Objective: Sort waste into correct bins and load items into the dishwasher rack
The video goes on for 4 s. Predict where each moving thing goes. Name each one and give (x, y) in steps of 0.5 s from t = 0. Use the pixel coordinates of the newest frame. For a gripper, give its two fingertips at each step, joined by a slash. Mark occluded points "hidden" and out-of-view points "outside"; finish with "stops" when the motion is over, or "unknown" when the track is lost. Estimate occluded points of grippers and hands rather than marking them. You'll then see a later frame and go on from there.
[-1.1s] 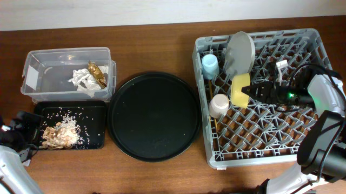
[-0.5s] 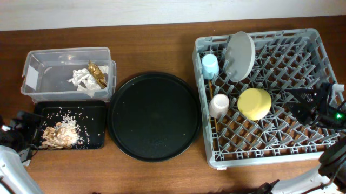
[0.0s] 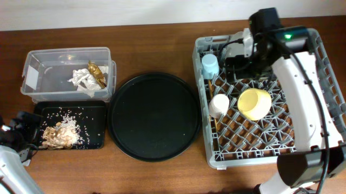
left gripper: (22, 113)/(41, 118) (22, 113)/(41, 118) (22, 113)/(41, 118) (22, 113)/(41, 118) (22, 113)/(41, 118) (47, 116)/(68, 118) (88, 120)/(112, 120) (90, 123)/(122, 129) (79, 126)/(112, 127)
right gripper: (229, 81)/(228, 61) (228, 82)/(227, 62) (285, 127)/(316, 118) (260, 121)/(293, 117) (246, 116)/(278, 114) stops

